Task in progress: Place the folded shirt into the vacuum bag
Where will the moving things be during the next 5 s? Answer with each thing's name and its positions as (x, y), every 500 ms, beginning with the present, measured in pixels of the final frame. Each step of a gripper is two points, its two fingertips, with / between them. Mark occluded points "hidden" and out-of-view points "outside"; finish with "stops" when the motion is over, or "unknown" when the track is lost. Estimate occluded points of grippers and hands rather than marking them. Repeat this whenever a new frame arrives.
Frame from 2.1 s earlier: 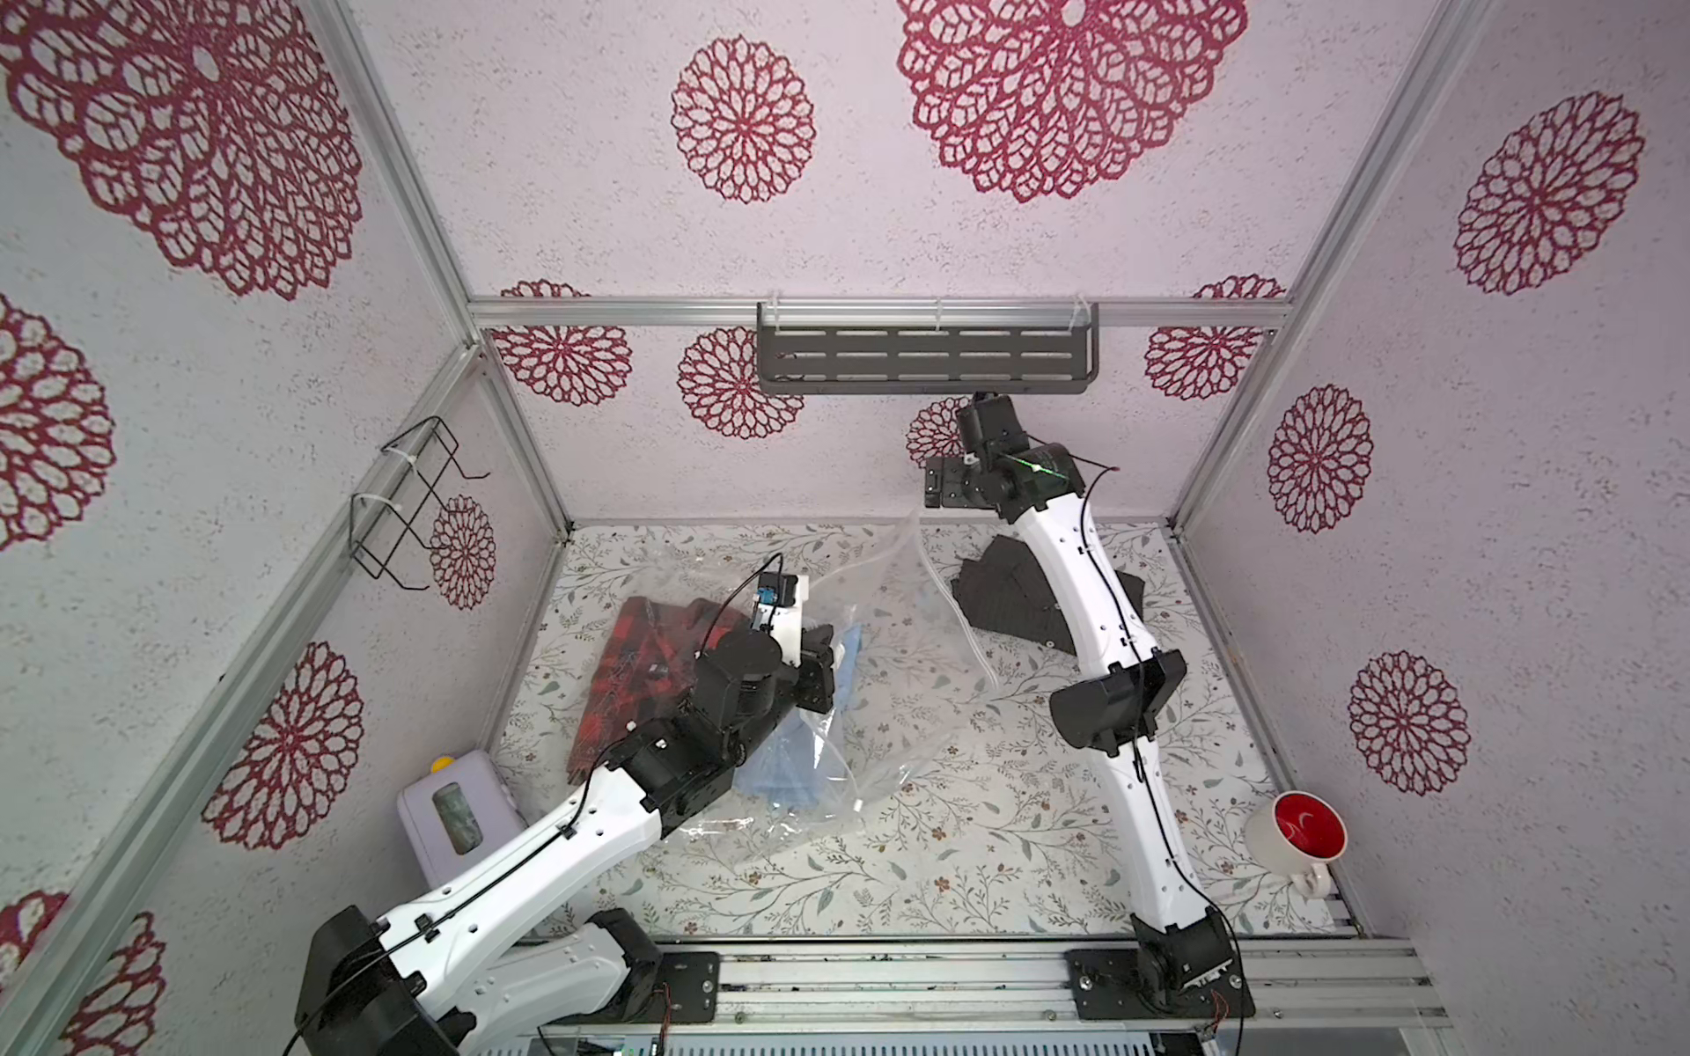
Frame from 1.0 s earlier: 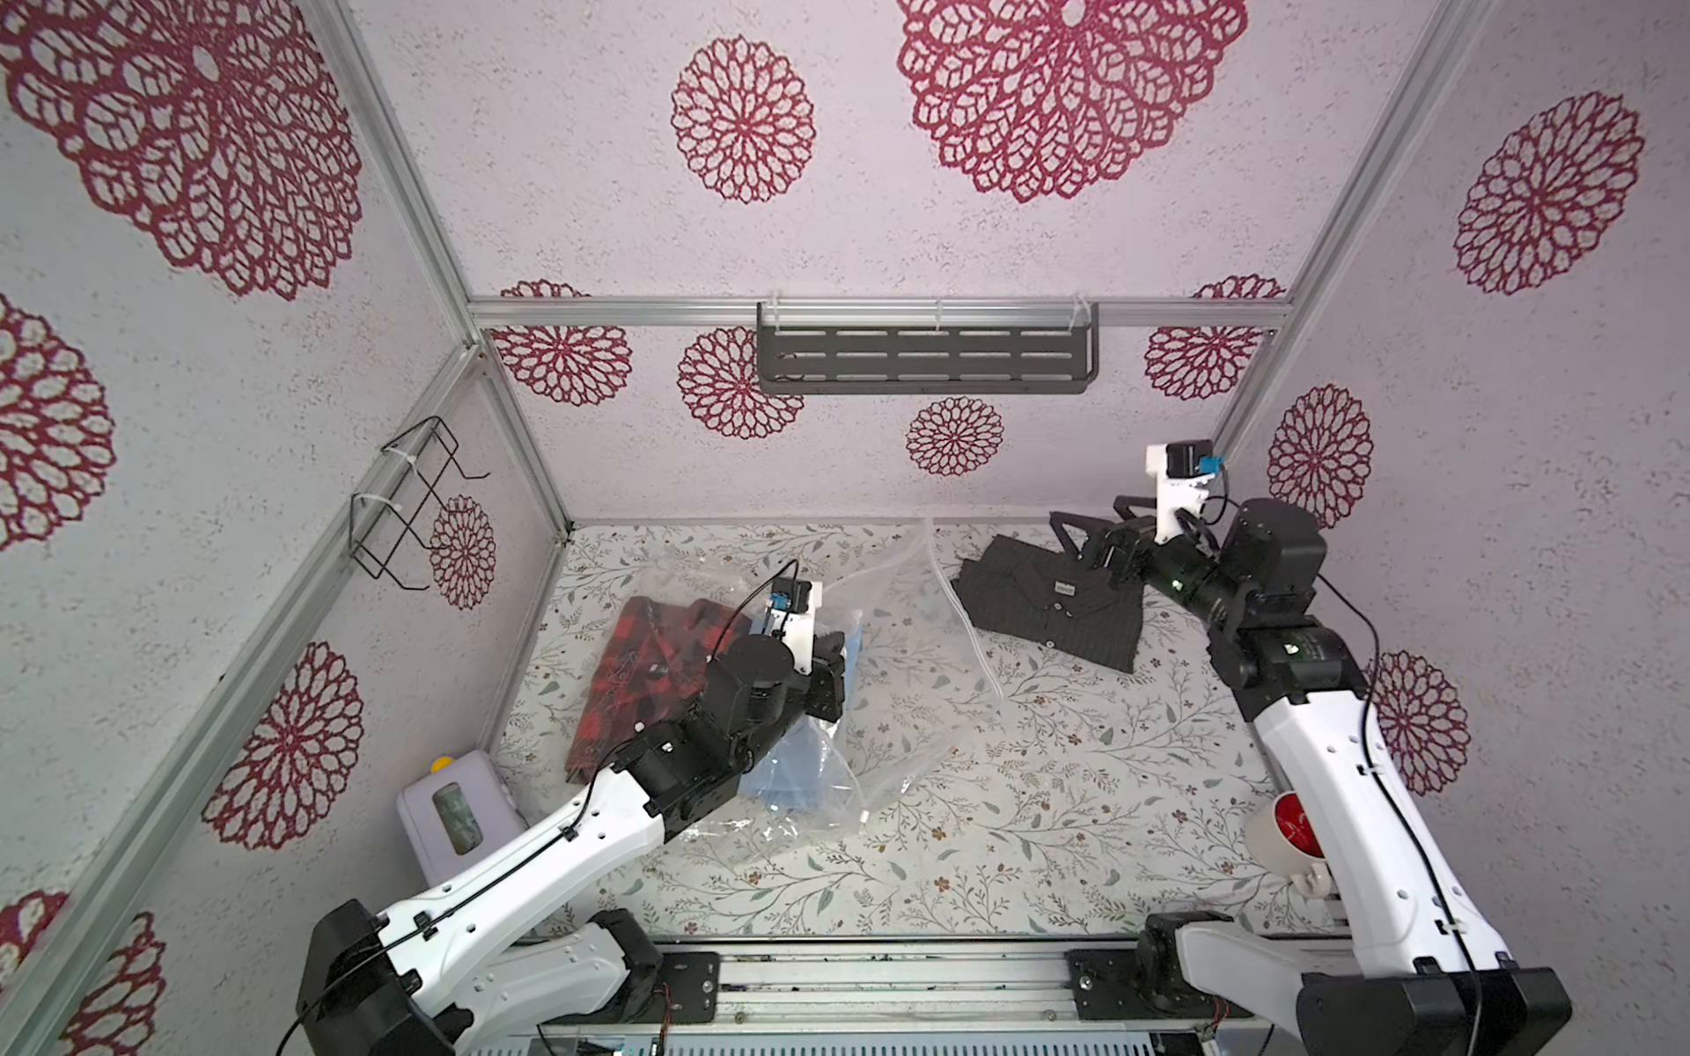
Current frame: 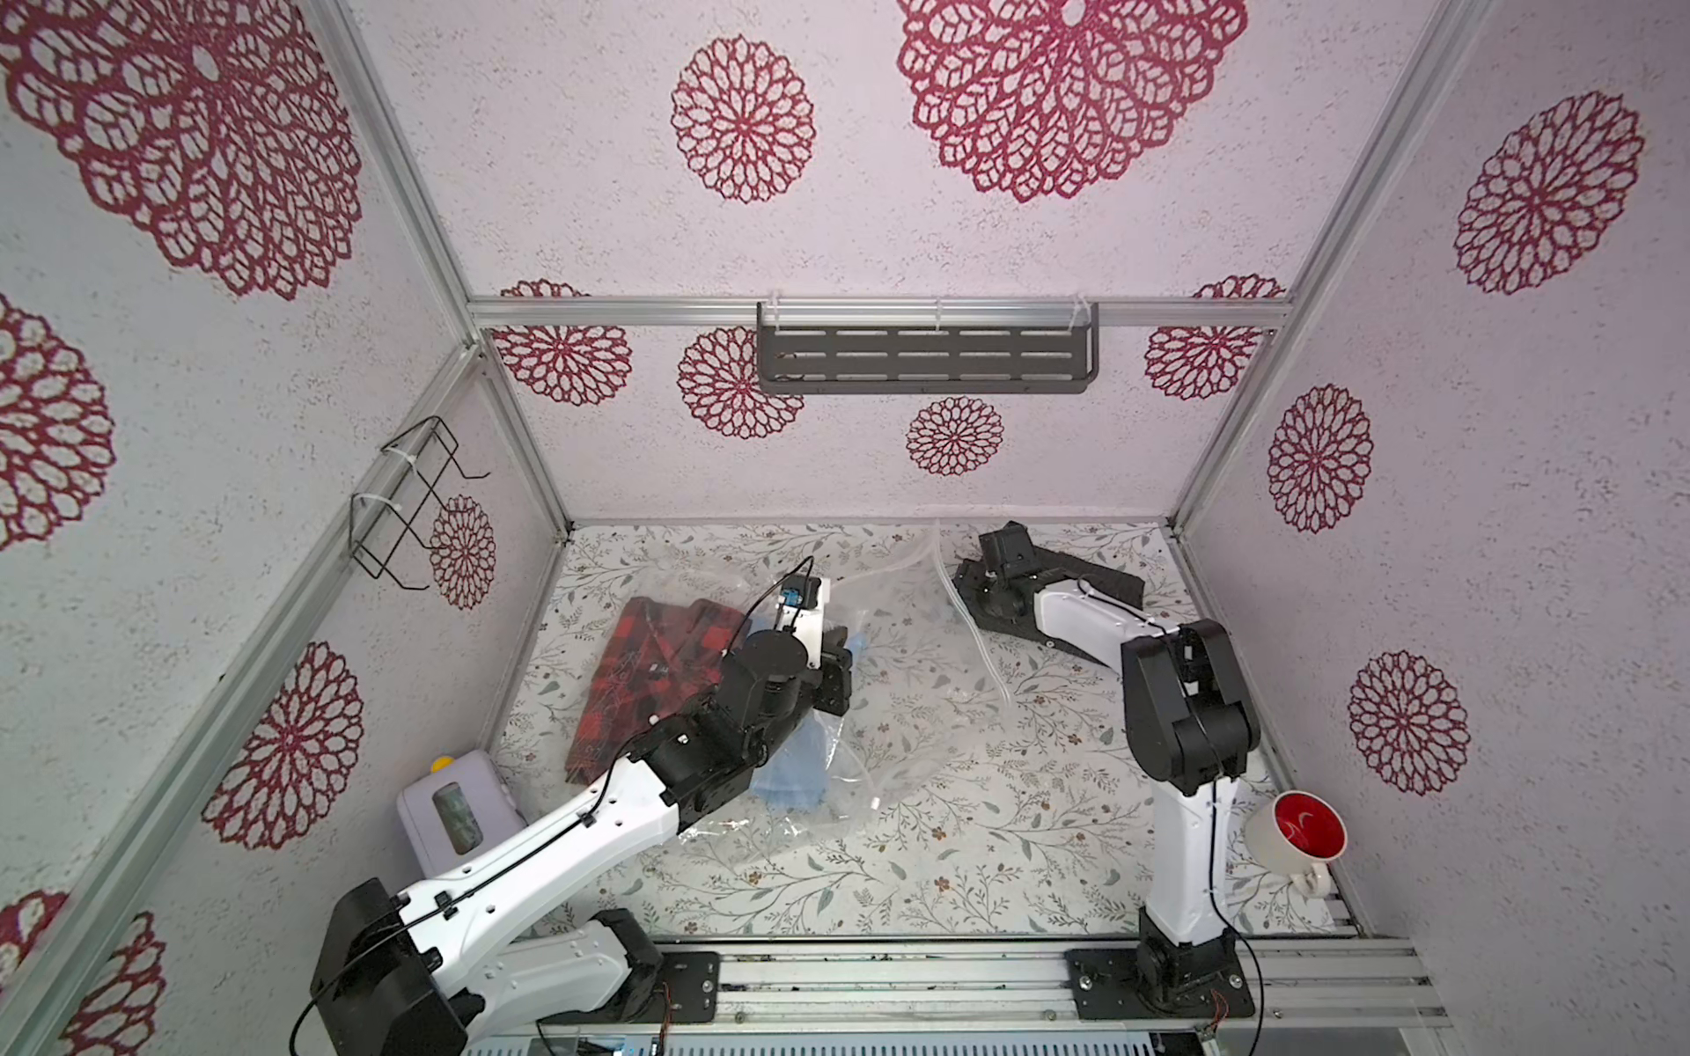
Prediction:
dark gray folded shirt: (1051, 599) (1051, 599) (1051, 599) (1051, 599) (1051, 599) (1051, 599) (1053, 599) (1060, 606) (1071, 641) (1069, 662) (1067, 683)
robot's left gripper: (843, 633)/(845, 634) (838, 633)/(840, 633) (837, 634)/(839, 634) (843, 637)/(845, 637) (849, 635)/(850, 635) (840, 612)/(841, 613) (822, 602)/(823, 602) (821, 603)/(822, 603) (816, 602)/(818, 602) (800, 602)/(801, 602) (773, 597)/(775, 597)
robot's right gripper: (955, 587)/(996, 602) (963, 609)/(1008, 627) (1086, 601)/(1122, 631) (1118, 650)/(1138, 663) (1123, 687)/(1143, 699) (1113, 696)/(1149, 714) (1113, 644)/(1152, 670) (1125, 653)/(1127, 654) (1118, 741)/(1120, 742) (1087, 701)/(1116, 719) (980, 658)/(1005, 668)

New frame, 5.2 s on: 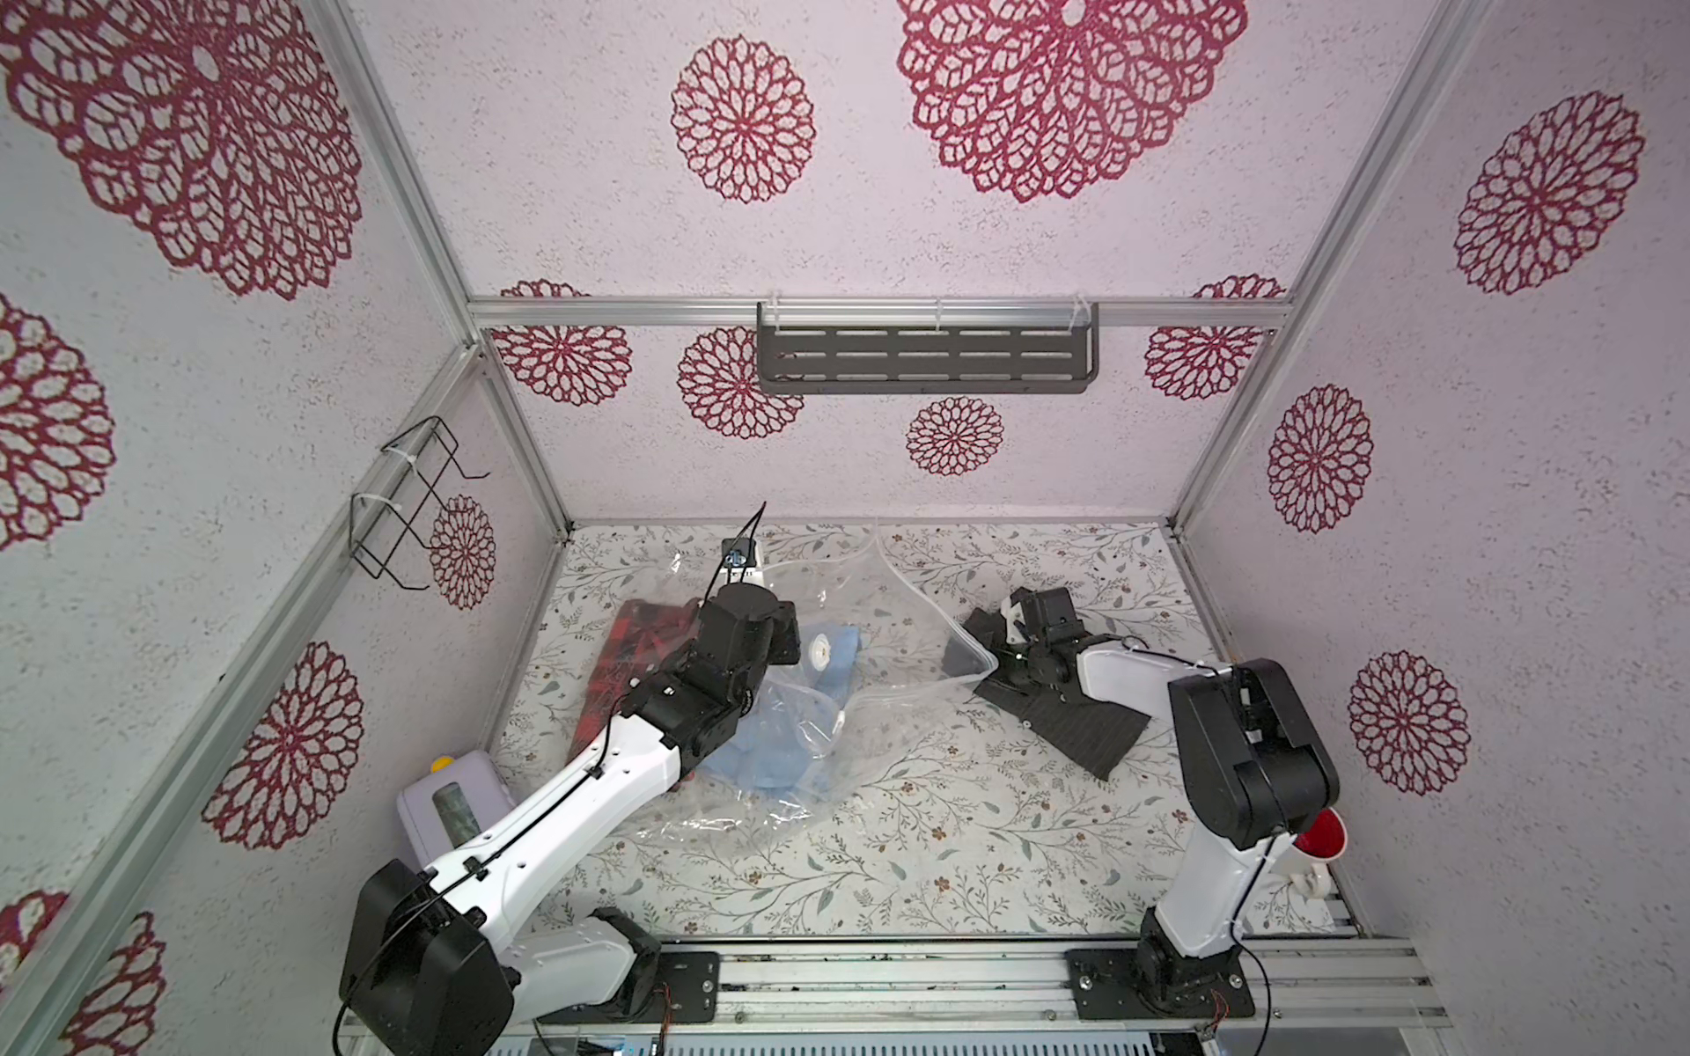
dark gray folded shirt: (1067, 692) (1084, 689) (1101, 686) stops
clear plastic vacuum bag: (776, 686) (787, 692) (798, 697) (804, 702) (805, 708) (805, 709) (804, 702) stops
robot's left gripper: (768, 599)/(769, 599) (780, 602)/(782, 602) (880, 631)/(881, 632) (920, 648)/(921, 649) (959, 687)/(961, 688) (962, 702)/(964, 702) (954, 688)/(955, 688) (943, 658)/(945, 658) (918, 660)/(919, 660) stops
robot's right gripper: (964, 661)/(988, 671) (997, 628)/(1019, 644) (1056, 614)/(1084, 632) (1028, 639)/(1062, 642) (1019, 645)/(1057, 647) (1016, 658)/(1054, 662) (1010, 637)/(1012, 637) (1028, 611)/(1054, 619) (1032, 642)/(1064, 646) (1015, 648)/(1056, 648) (1031, 654)/(1060, 653)

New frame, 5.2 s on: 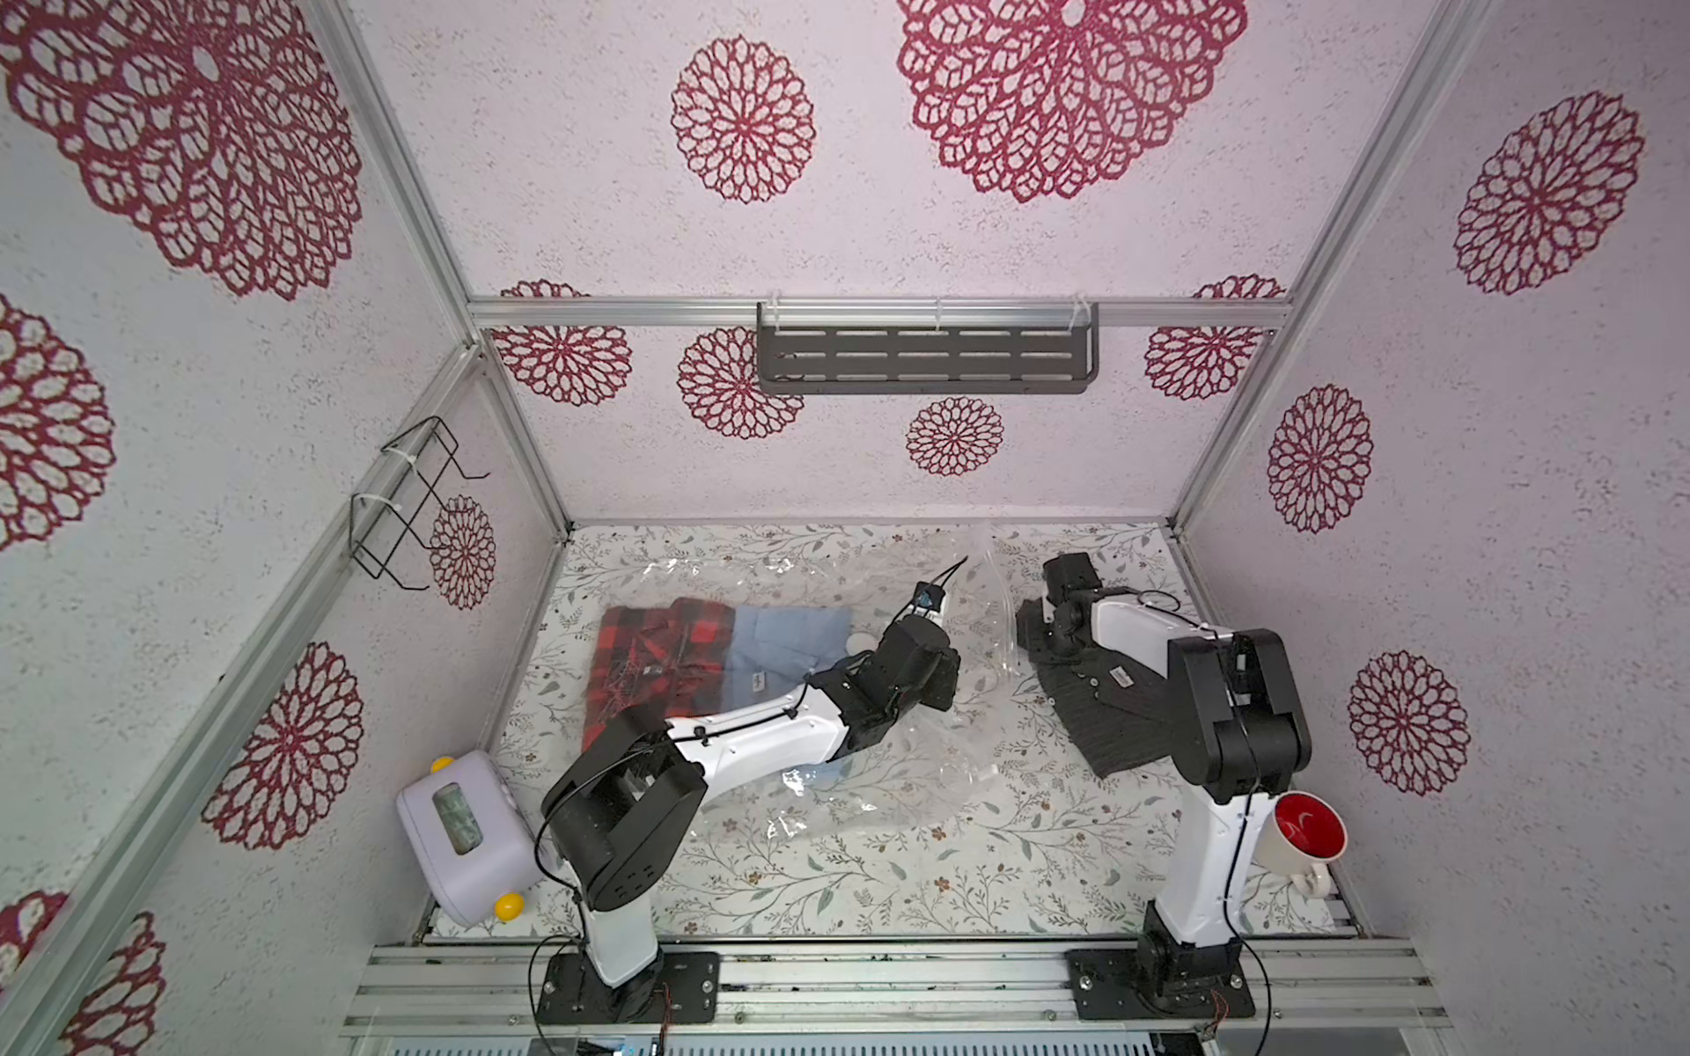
dark gray folded shirt: (1106, 686) (1135, 711) (1095, 702) (1064, 698) (1062, 704) (1051, 695) (1040, 686) (1035, 685) (1021, 682) stops
robot's left gripper: (941, 654)/(943, 654) (979, 672)/(980, 672) (982, 677)/(983, 677) (981, 683)/(982, 684) (1002, 684)/(1004, 685) stops
robot's right gripper: (1047, 652)/(1056, 652) (1079, 671)/(1084, 672) (1040, 635)/(1044, 637) (997, 661)/(1001, 663) (984, 650)/(993, 654) (1027, 657)/(1071, 674) (1062, 734)/(1110, 767) (1064, 759)/(1072, 766) (1038, 732)/(1040, 734) (1034, 714)/(1036, 715) (1023, 687)/(1025, 689)

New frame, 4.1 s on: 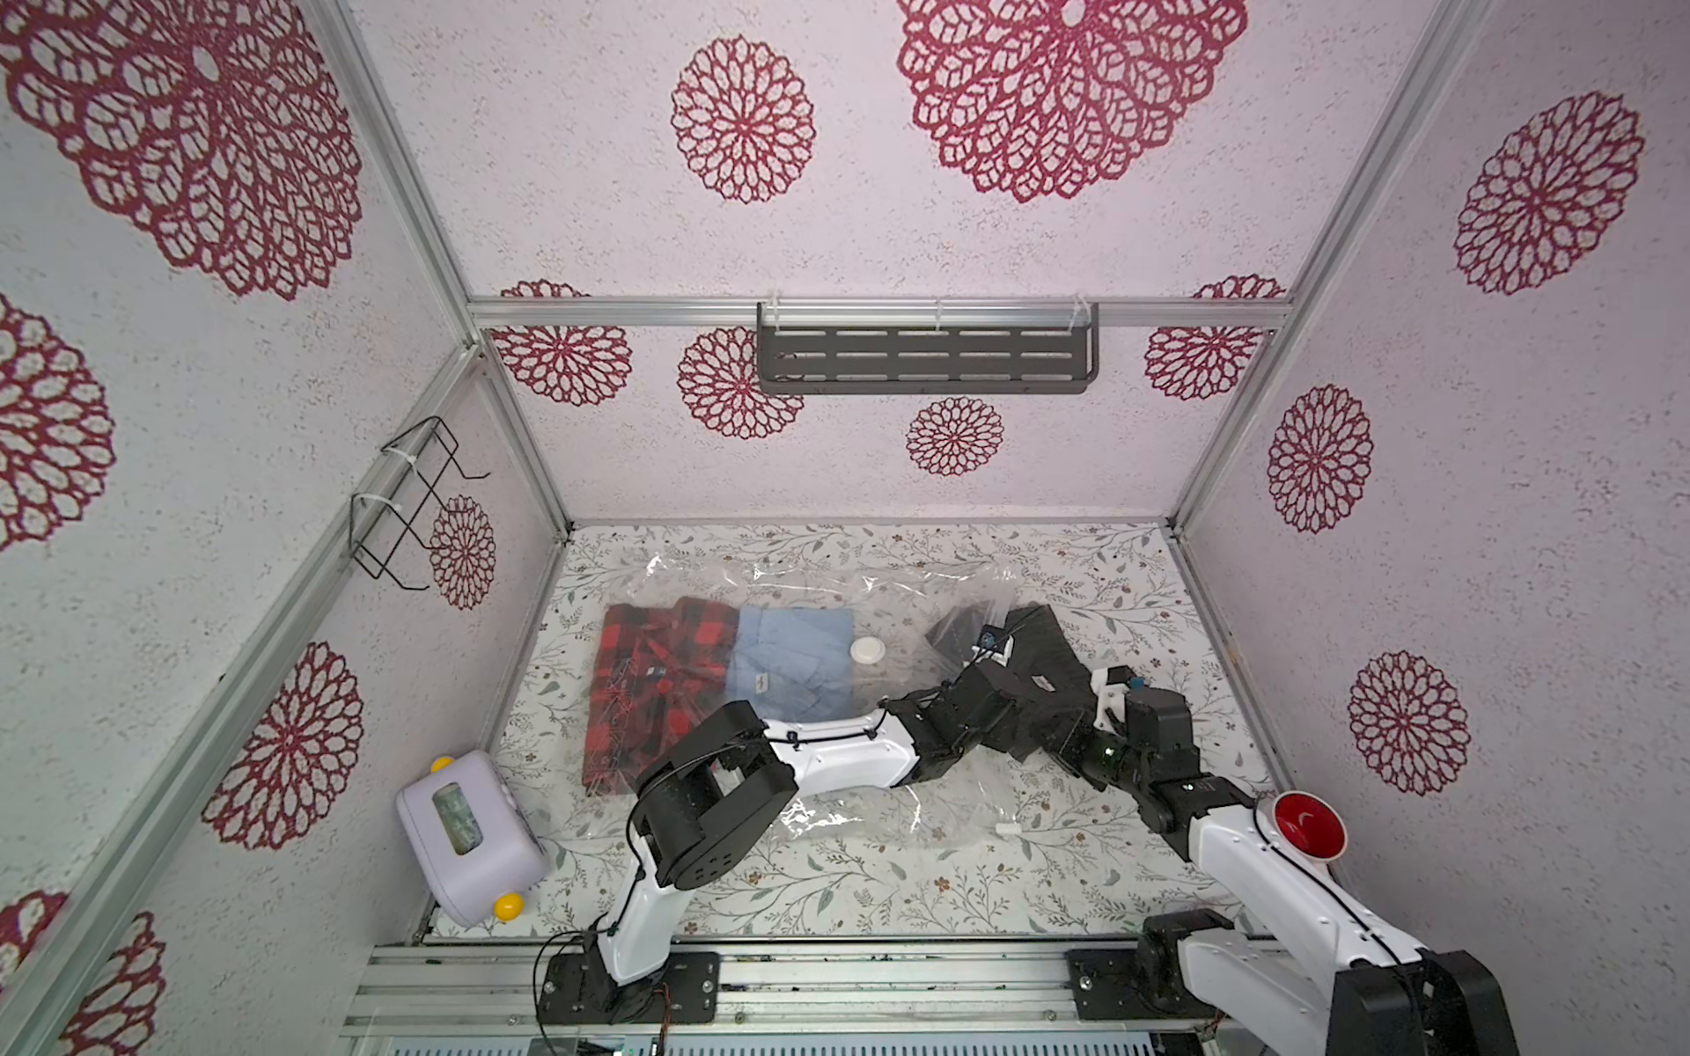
dark gray folded shirt: (1017, 681) (1012, 681) (1005, 684) (990, 698) (1000, 704) (1005, 714) (1002, 717) (975, 720) stops
robot's right gripper: (1031, 727)/(1032, 728) (1036, 703)/(1038, 704) (1013, 697)/(1015, 698) (960, 742)/(967, 747) (1017, 724)/(1055, 749) (1061, 751)/(1103, 795) (1046, 758)/(1058, 772) (1000, 752)/(1002, 754) (971, 752)/(990, 767) (1027, 722)/(1053, 747) (1021, 708)/(1032, 718)

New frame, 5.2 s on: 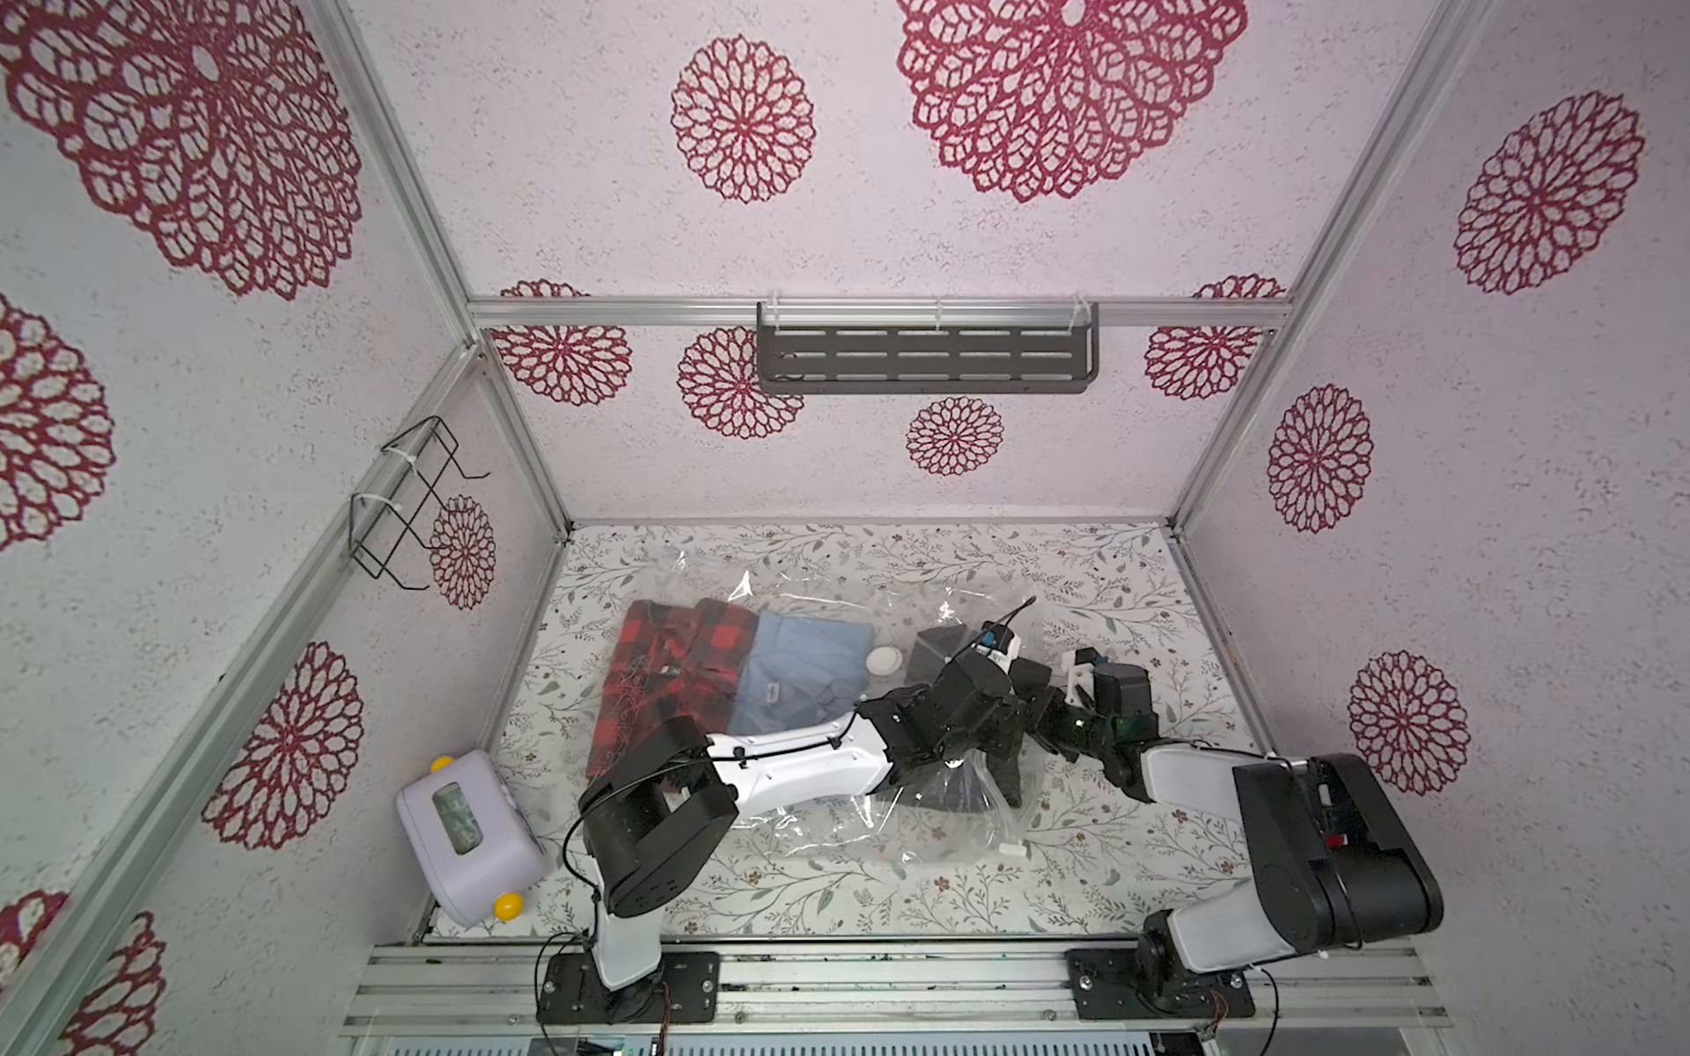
dark gray folded shirt: (964, 718) (937, 715) (932, 718) (929, 721) (931, 724) (932, 726) (932, 727) (931, 728) (928, 725) (927, 723) (919, 736)
clear plastic vacuum bag: (808, 713) (808, 713) (808, 713) (808, 713) (812, 713) (813, 713) (814, 714) (821, 712) (833, 703) (840, 697) (850, 693)
red plaid folded shirt: (671, 692) (671, 692) (671, 692) (671, 692) (671, 692) (671, 692) (672, 692) (680, 680) (696, 649) (705, 629) (734, 608)
light blue folded shirt: (798, 700) (798, 700) (798, 700) (798, 700) (799, 703) (800, 705) (800, 705) (803, 699) (809, 683) (813, 673) (825, 666)
robot's left gripper: (1019, 708)/(1020, 708) (1022, 705)/(1023, 705) (1022, 703)/(1024, 704) (1023, 703)/(1027, 704) (969, 664)/(1035, 689) (805, 672)/(869, 674) (720, 712)/(781, 693) (726, 701)/(781, 679) (740, 652)/(793, 631) (661, 737)/(716, 698) (672, 708)/(719, 667)
robot's right gripper: (1004, 704)/(1013, 713) (974, 688)/(987, 700) (1019, 701)/(1032, 714) (1012, 724)/(1026, 737) (1070, 712)/(1086, 729) (981, 699)/(995, 703) (995, 763)/(1019, 778) (1013, 716)/(1037, 730) (986, 724)/(1009, 734) (938, 721)/(962, 728) (937, 777)/(960, 780)

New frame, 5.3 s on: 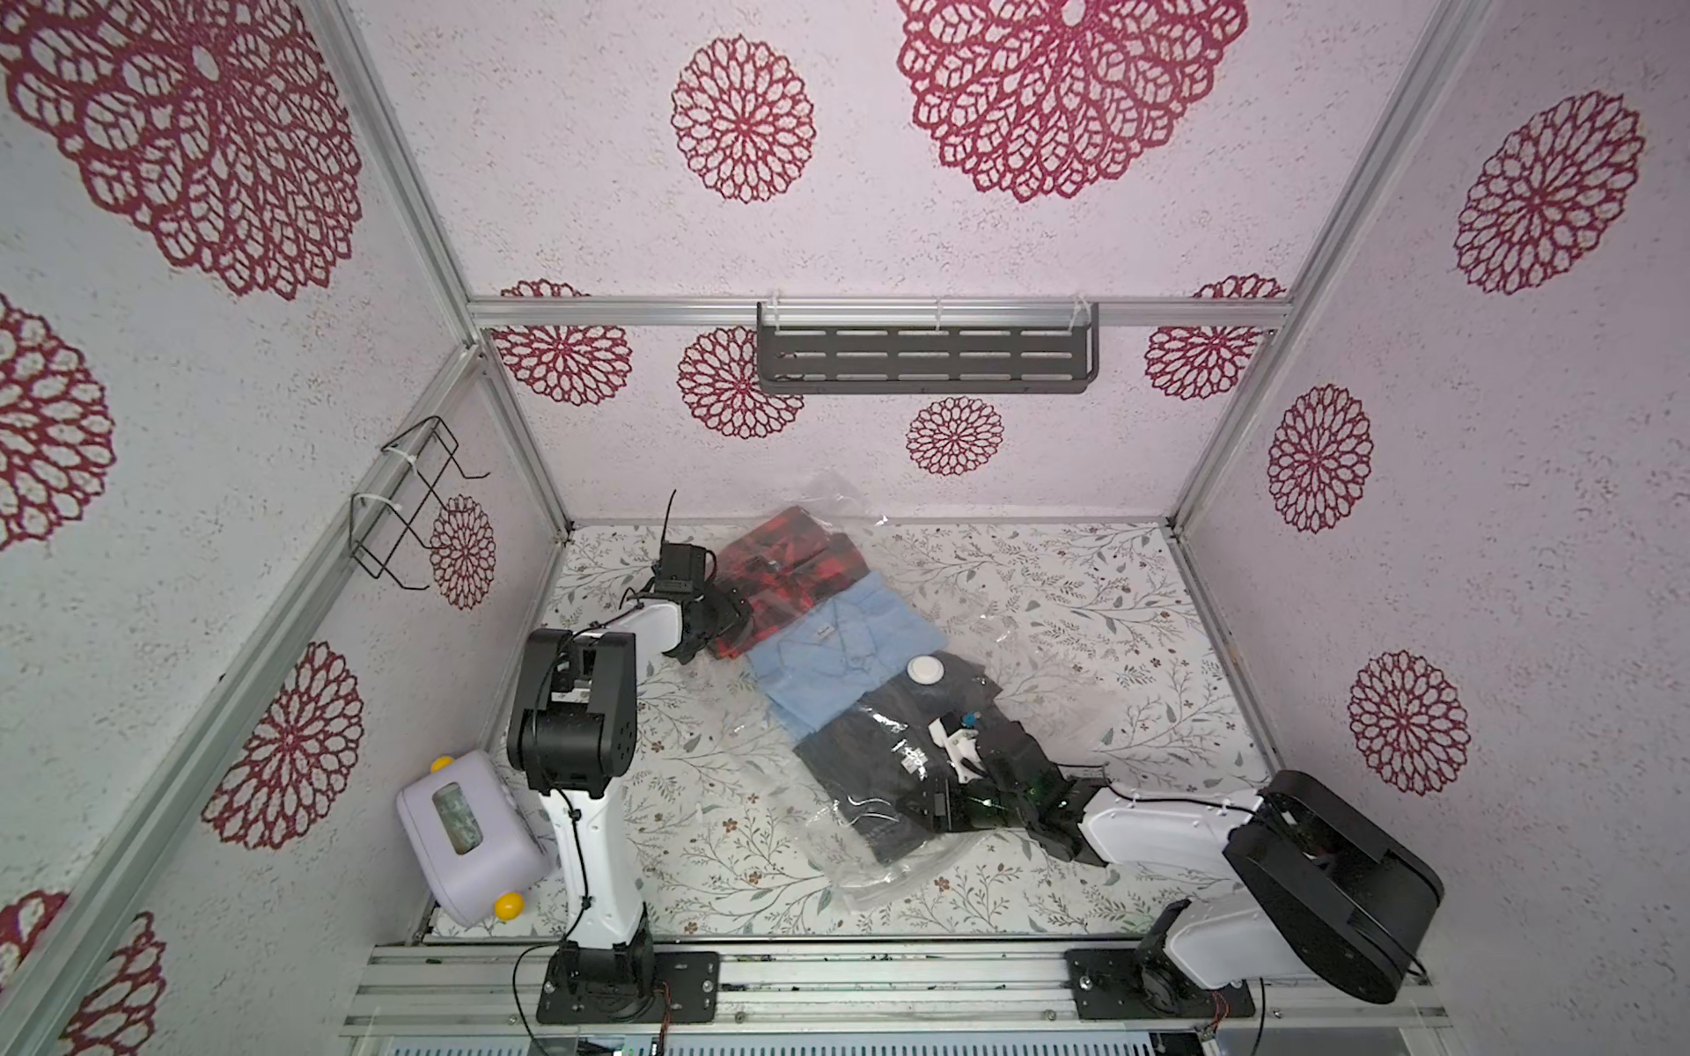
dark gray folded shirt: (908, 755) (908, 755) (908, 755) (908, 755) (908, 755) (908, 751) (908, 745) (909, 734) (916, 721) (927, 714) (929, 709)
clear plastic vacuum bag: (866, 686) (866, 686) (866, 686) (866, 686) (866, 686) (867, 682) (868, 676) (867, 667) (861, 658) stops
robot's left gripper: (699, 641)/(743, 606) (683, 669)/(736, 633) (725, 728)/(781, 701) (725, 703)/(779, 676) (720, 694)/(773, 667) (720, 691)/(773, 665) (713, 679)/(766, 653) (697, 697)/(752, 669) (698, 664)/(757, 638) (739, 693)/(793, 682) (757, 728)/(813, 725)
robot's right gripper: (898, 806)/(920, 805) (866, 815)/(887, 805) (855, 929)/(870, 897) (850, 936)/(862, 890) (857, 929)/(863, 894) (856, 893)/(857, 890) (878, 852)/(879, 849) (893, 806)/(894, 804) (890, 760)/(891, 758) (871, 716)/(871, 714) (856, 719)/(856, 717)

